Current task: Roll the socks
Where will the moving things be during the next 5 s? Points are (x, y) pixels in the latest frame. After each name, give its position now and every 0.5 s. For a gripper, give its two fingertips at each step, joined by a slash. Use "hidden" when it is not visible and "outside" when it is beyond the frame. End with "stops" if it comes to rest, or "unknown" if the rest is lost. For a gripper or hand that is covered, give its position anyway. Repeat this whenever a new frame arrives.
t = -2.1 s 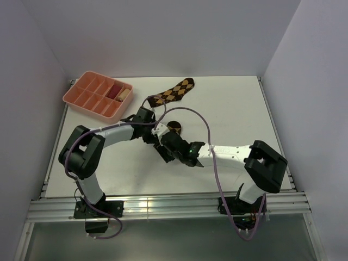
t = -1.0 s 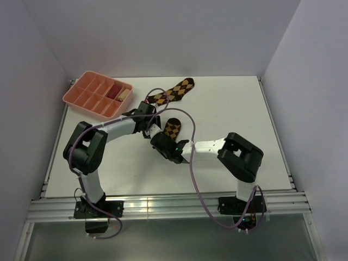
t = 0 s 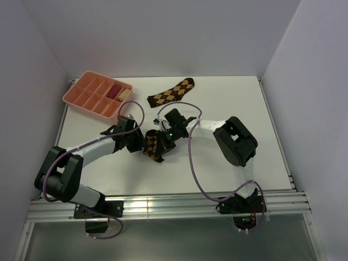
robot's left gripper: (142, 148)/(148, 145) (145, 147)/(150, 144) (150, 142)/(152, 141) (152, 142)/(154, 141) (150, 140)/(157, 138) (143, 141)/(150, 137) (143, 150)/(149, 146) (145, 148)/(149, 146) (146, 147)/(150, 145) (147, 146)/(150, 144) (149, 144)/(152, 142)
robot's right gripper: (156, 157)/(156, 157) (156, 157)/(156, 157) (157, 156)/(157, 156) (156, 157)/(156, 157) (157, 157)/(157, 157) (157, 156)/(157, 156) (158, 156)/(158, 156) (157, 155)/(160, 155) (152, 152)/(159, 145) (151, 155)/(157, 146) (152, 159)/(157, 150)

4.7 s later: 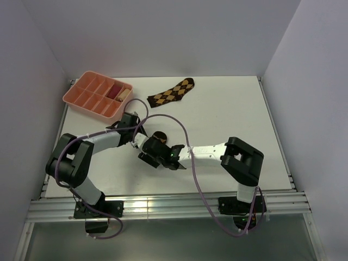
brown argyle sock: (154, 143) (156, 143) (154, 144) (151, 147) (151, 147) (148, 151) (144, 154) (142, 155) (143, 155) (145, 155) (148, 153)
robot's left gripper: (148, 145)/(151, 143) (150, 142)/(153, 141) (145, 140)/(152, 137) (139, 141)/(144, 138) (147, 139)/(148, 138) (153, 140)/(154, 139) (153, 139)/(157, 137) (130, 141)/(137, 136) (125, 156)/(130, 151) (135, 155)/(138, 152) (140, 152)/(143, 149)
robot's right gripper: (151, 159)/(157, 150) (154, 156)/(157, 151) (152, 155)/(155, 151) (151, 156)/(153, 153) (151, 156)/(153, 153) (149, 157)/(151, 154) (147, 161)/(149, 158) stops

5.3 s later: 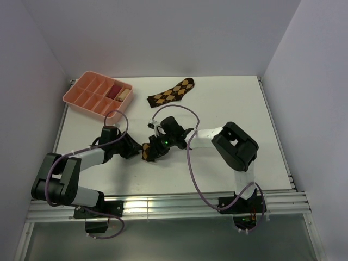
brown argyle sock: (150, 152) (148, 150) (148, 149) (149, 147) (149, 146) hidden hidden (145, 139) (144, 141) (145, 144) (146, 147)
robot's left gripper: (139, 152)/(143, 148) (136, 153)/(142, 148) (139, 150)/(145, 144) (141, 148)/(145, 144) (142, 146)/(146, 142) (142, 146)/(147, 142) (142, 145)/(147, 142) (138, 144)/(145, 138) (137, 148)/(144, 140) stops
robot's right gripper: (148, 159)/(151, 157) (148, 156)/(150, 156) (149, 155)/(150, 155) (150, 151)/(156, 149) (146, 148)/(156, 141) (144, 155)/(153, 146) (148, 150)/(155, 144) (150, 145)/(152, 143) (147, 147)/(149, 146) (146, 150)/(148, 150) (147, 149)/(149, 150)

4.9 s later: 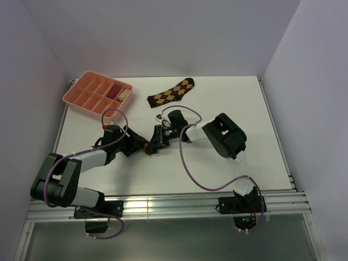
brown argyle sock: (146, 147) (147, 146) (149, 144) hidden hidden hidden hidden hidden hidden (112, 110) (112, 109)
robot's left gripper: (138, 148)/(145, 139) (142, 147)/(149, 140) (147, 143)/(149, 140) (139, 137)/(142, 134) (111, 94)/(114, 91) (107, 93)/(111, 93) (109, 95)/(113, 96) (111, 102)/(115, 103) (113, 107)/(116, 108) stops
robot's right gripper: (147, 150)/(149, 150) (148, 149)/(149, 150) (148, 147)/(152, 149) (166, 143)/(175, 144) (187, 122)/(198, 121) (193, 125)/(204, 124) (193, 126)/(204, 124) stops

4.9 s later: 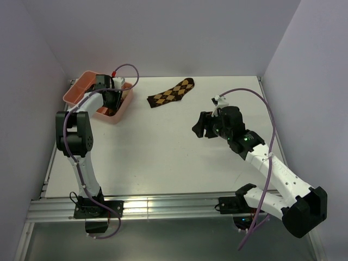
brown argyle sock: (172, 94) (172, 94) (172, 94) (172, 94) (172, 94) (172, 94) (172, 94) (172, 94) (174, 94) (177, 105) (178, 121)
robot's left gripper: (114, 107)/(119, 108) (112, 106)/(120, 108) (109, 103)/(120, 105) (112, 95)/(116, 95) (118, 103)/(118, 103) (116, 103)/(121, 103) (114, 93)/(120, 92) (145, 90)/(152, 90) (152, 102)/(158, 101) (160, 118)/(164, 117) (162, 144)/(169, 143)
robot's right gripper: (193, 128)/(204, 127) (192, 129)/(203, 127) (192, 130)/(202, 128) (191, 130)/(202, 129) (191, 130)/(201, 129) (191, 131)/(201, 130) (190, 130)/(201, 129) (191, 129)/(201, 128) (193, 131)/(203, 130) (191, 134)/(201, 133) (187, 135)/(197, 134)

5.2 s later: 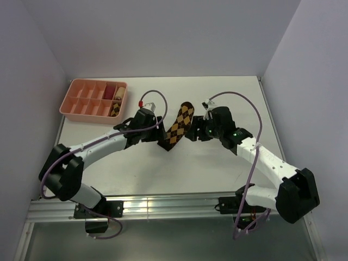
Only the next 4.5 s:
brown argyle sock: (178, 127) (178, 127) (177, 128) (176, 132) (177, 133) (177, 133) (177, 133) (176, 133) (174, 134) (171, 135)
robot's left gripper: (154, 137)/(166, 135) (113, 122)/(129, 115) (102, 130)/(120, 125) stops
robot's right gripper: (185, 135)/(195, 134) (171, 133)/(181, 131) (168, 143)/(177, 139) (165, 145)/(174, 140) (160, 158)/(166, 152) (162, 159)/(167, 154) (163, 156)/(168, 151) (162, 158)/(167, 153) (160, 155)/(161, 154) (155, 157)/(155, 157)

